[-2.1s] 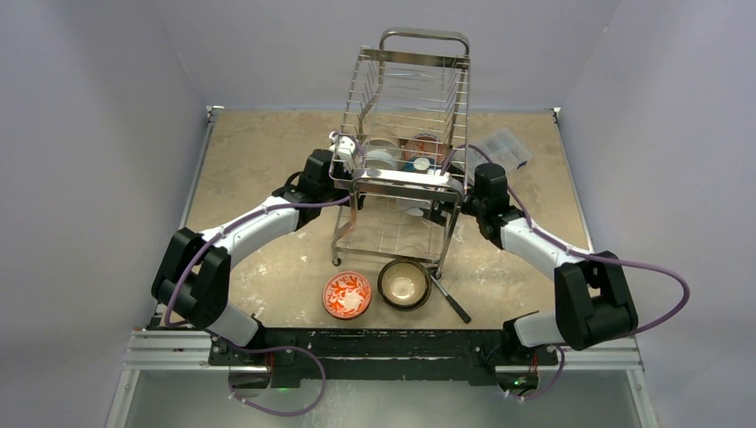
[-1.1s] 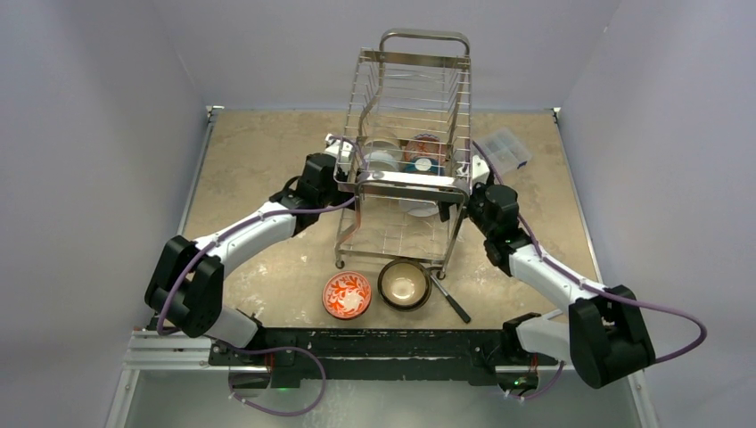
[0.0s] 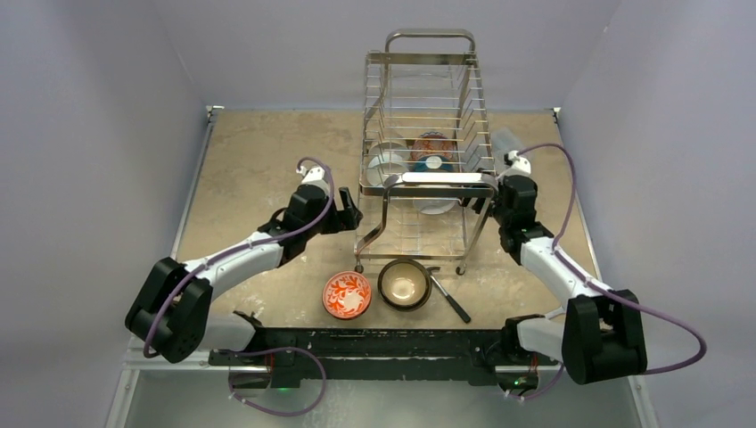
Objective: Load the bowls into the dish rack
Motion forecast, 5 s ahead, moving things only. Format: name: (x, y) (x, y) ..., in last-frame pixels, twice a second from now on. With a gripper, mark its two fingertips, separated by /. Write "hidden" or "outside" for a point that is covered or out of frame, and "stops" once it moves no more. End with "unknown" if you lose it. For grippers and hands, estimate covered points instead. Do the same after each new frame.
orange and white patterned bowl: (347, 296) (347, 296) (347, 296) (347, 296) (350, 293) (346, 286) (337, 277) (329, 268) (330, 250) (332, 230) (334, 211)
black and white floral bowl: hidden hidden hidden hidden (350, 296) (344, 294) (336, 292) (328, 290) stops
robot's left gripper: (333, 217)/(360, 214) (322, 232)/(346, 226) (309, 274)/(329, 263) (319, 290)/(338, 285) (327, 290)/(333, 289) (320, 283)/(322, 283) (310, 271)/(312, 271) (305, 263)/(307, 263) (304, 249)/(306, 249) (293, 235)/(295, 235) (312, 207)/(314, 206)
robot's right gripper: (458, 188)/(480, 194) (457, 197)/(477, 203) (459, 191)/(479, 195) (456, 193)/(477, 197) (454, 195)/(474, 198) (451, 196)/(471, 199) (450, 197)/(470, 199) (446, 198)/(465, 199) (441, 200)/(456, 198) (428, 202)/(439, 197) (411, 212)/(419, 207)

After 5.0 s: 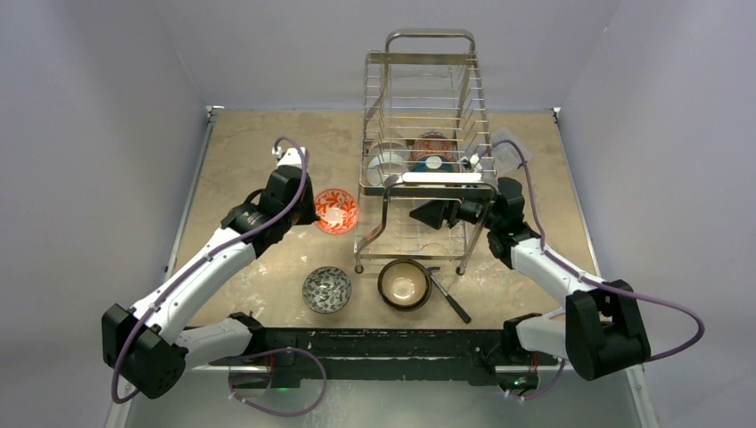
metal wire dish rack: (424, 158) (421, 157) (415, 153) (415, 149) (416, 149) (417, 150) (413, 151) (406, 152) (399, 152) (391, 152) (386, 151)
orange and white patterned bowl: (334, 210) (364, 198) (381, 204) (393, 207) (394, 211) (394, 215) (395, 217) (395, 217) (392, 215) (389, 213) (386, 212)
teal bowl: (433, 168) (432, 167) (429, 163) (427, 161) (427, 161) (427, 161) (423, 162) (414, 163) (405, 164) (395, 164) (390, 164)
reddish-brown patterned bowl: (432, 148) (432, 148) (430, 144) (428, 142) (428, 142) (428, 142) (422, 143) (411, 145) (400, 146) (389, 147) (383, 147)
plain white bowl: (435, 197) (432, 195) (428, 190) (426, 188) (427, 188) (427, 188) (424, 189) (418, 189) (411, 190) (404, 191) (400, 191)
pale grey bowl: (387, 169) (387, 167) (385, 161) (384, 160) (384, 160) (384, 161) (378, 164) (369, 168) (361, 172) (353, 176) (348, 177)
beige bowl: (387, 155) (387, 153) (386, 148) (385, 145) (385, 146) (384, 146) (378, 150) (368, 155) (359, 159) (350, 164) (345, 165)
robot's left gripper: (312, 207)/(314, 207) (342, 190)/(344, 190) (359, 194)/(361, 194) (369, 195)/(374, 196) (350, 196)/(377, 199) (365, 195)/(388, 199) (367, 198)/(390, 201) (371, 207)/(393, 214) (377, 215)/(396, 221) (366, 217)/(387, 221) (366, 212)/(383, 217)
robot's right gripper: (411, 212)/(419, 207) (395, 217)/(404, 212) (387, 214)/(395, 212) (395, 212)/(395, 212) (394, 216)/(394, 216) (396, 218)/(396, 218) (398, 218)/(398, 218) (398, 216)/(399, 216) (392, 205)/(392, 205) stops

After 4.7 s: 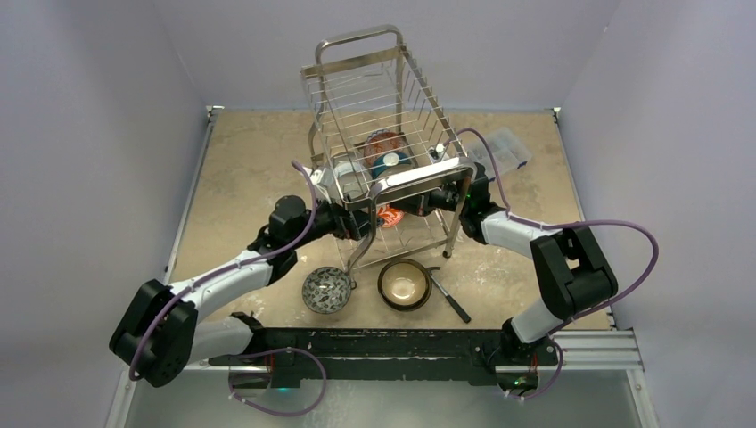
orange and white patterned bowl: (387, 212) (384, 212) (382, 213) (381, 215) (378, 215) (371, 214) (370, 212) (376, 215) stops
robot's left gripper: (364, 216)/(383, 221) (370, 213)/(385, 217) (362, 210)/(382, 215) (371, 208)/(385, 213) (370, 210)/(383, 214) (353, 204)/(366, 204) (360, 197)/(370, 197) (359, 204)/(376, 207) (362, 220)/(378, 220) stops

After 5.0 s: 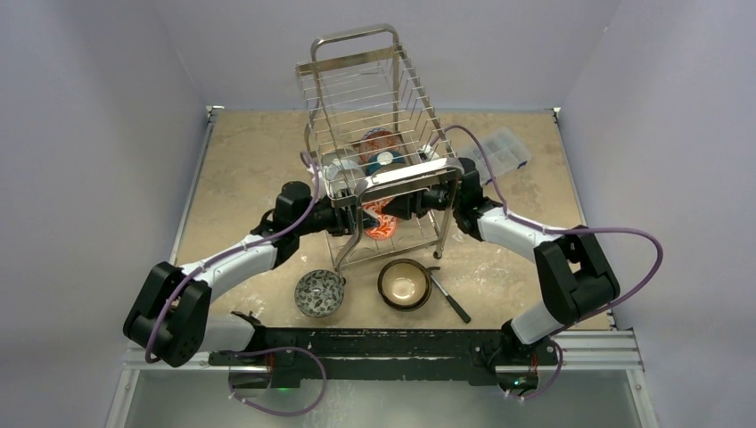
orange and white patterned bowl: (378, 219) (360, 210) (347, 207) (345, 202) (343, 197) (343, 199) (344, 200) (344, 199) (347, 201) (352, 210) (354, 215)
robot's left gripper: (366, 223)/(378, 222) (348, 206)/(363, 206) (332, 195)/(349, 203) (333, 194)/(334, 195) (320, 187)/(338, 191) (338, 205)/(343, 205) (354, 217)/(358, 218) (339, 202)/(351, 204) (348, 205)/(359, 208) (363, 225)/(370, 228) (368, 229)/(374, 232)
robot's right gripper: (382, 210)/(389, 206) (384, 202)/(396, 195) (390, 202)/(402, 196) (394, 202)/(406, 196) stops

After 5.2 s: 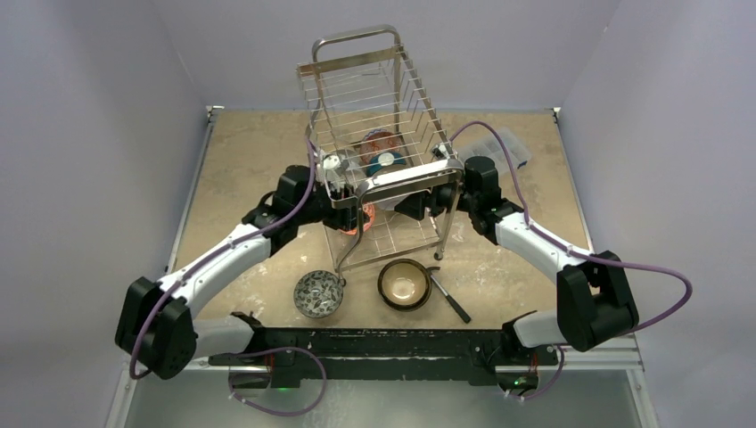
orange and white patterned bowl: (354, 215) (351, 213) (349, 208) (347, 203) (345, 192) (343, 190) (344, 205) (345, 208) (346, 203) stops
robot's left gripper: (357, 213)/(368, 218) (323, 199)/(337, 200) (334, 202)/(341, 202) (333, 200)/(335, 200) (326, 180)/(328, 180) (321, 181)/(323, 181) (325, 194)/(328, 195) (323, 195)/(325, 196) (328, 192)/(330, 193) stops

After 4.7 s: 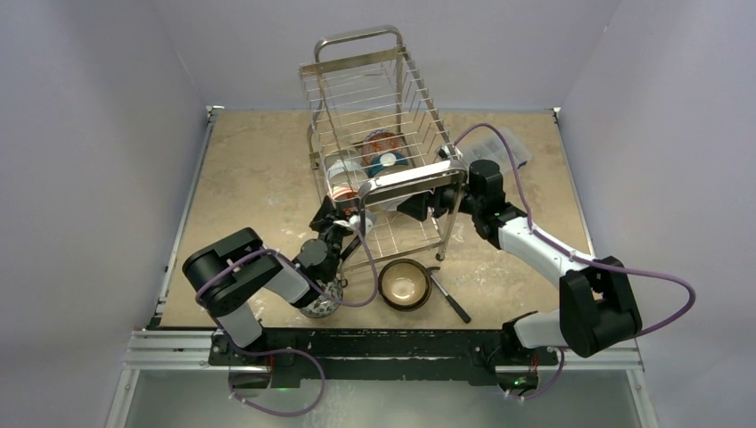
metal wire dish rack: (383, 151) (385, 152) (388, 153) (395, 158) (401, 162) stops
orange and white patterned bowl: (346, 201) (349, 198) (354, 197) (363, 200) (370, 204) (374, 206) (374, 206) (373, 205) (372, 206) (370, 210) (372, 215)
dark bowl with tan interior: (404, 284) (404, 284) (405, 285) (408, 290) (412, 297) (415, 298) (415, 298) (415, 298) (415, 299) stops
teal bowl: (387, 164) (389, 165) (392, 166) (397, 171) (401, 175) stops
reddish-brown patterned bowl: (382, 148) (383, 148) (385, 148) (389, 152) (393, 156) (396, 156) (396, 156) (396, 156) (395, 156) stops
plain white bowl: (395, 194) (396, 194) (398, 194) (404, 197) (410, 201) stops
pale grey bowl: (345, 176) (346, 177) (348, 178) (352, 183) (357, 188) (360, 188) (360, 188) (360, 188) (360, 189) (360, 192) (359, 195)
beige bowl: (341, 164) (343, 166) (344, 168) (348, 173) (351, 177) (353, 179) (353, 179) (353, 179) (353, 179) (353, 183) (351, 186)
robot's left gripper: (331, 195)/(332, 195) (333, 190)/(335, 191) (337, 186)/(338, 187) (349, 193)/(351, 194) (354, 196)/(356, 197) (359, 197)/(360, 198) (359, 197)/(360, 198) (358, 192)/(359, 193) (359, 195)/(360, 196) (364, 200)/(365, 201) (368, 204)/(369, 205)
robot's right gripper: (397, 207)/(411, 199) (400, 205)/(413, 198) (403, 203)/(416, 196) (402, 204)/(415, 197) (411, 199)/(430, 194) (433, 214)/(452, 215) (445, 221)/(446, 221) stops

